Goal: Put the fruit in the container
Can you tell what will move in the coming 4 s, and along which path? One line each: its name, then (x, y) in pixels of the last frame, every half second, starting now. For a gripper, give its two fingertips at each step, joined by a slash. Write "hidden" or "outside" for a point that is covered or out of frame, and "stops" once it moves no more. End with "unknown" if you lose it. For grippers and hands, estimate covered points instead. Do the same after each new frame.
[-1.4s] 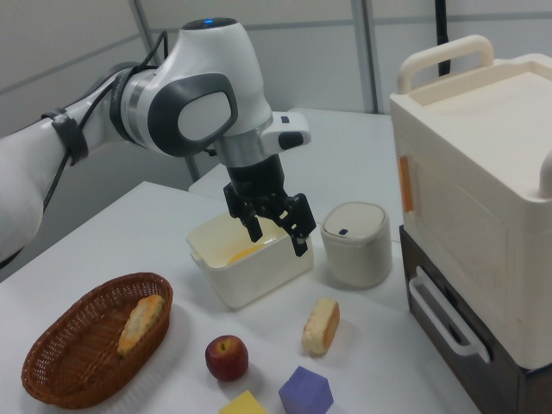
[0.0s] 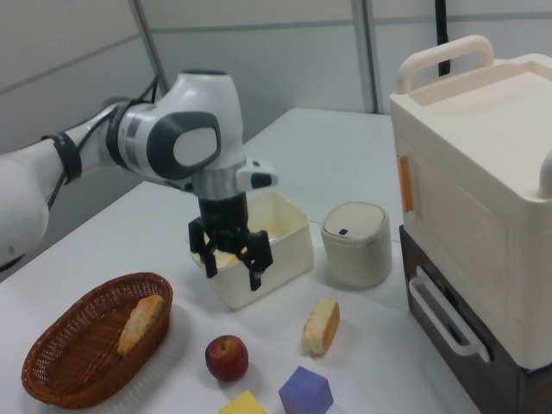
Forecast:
red apple: (227, 358) (227, 358) (227, 358) (229, 359) (231, 339) (231, 277) (232, 223) hidden hidden
gripper: (256, 288)/(215, 277) (246, 319)/(207, 307) (245, 347)/(206, 335) (238, 361)/(202, 350) (241, 362)/(211, 355) (242, 303)/(213, 294) (229, 227)/(209, 213) (229, 222)/(208, 204) (245, 246)/(215, 236)

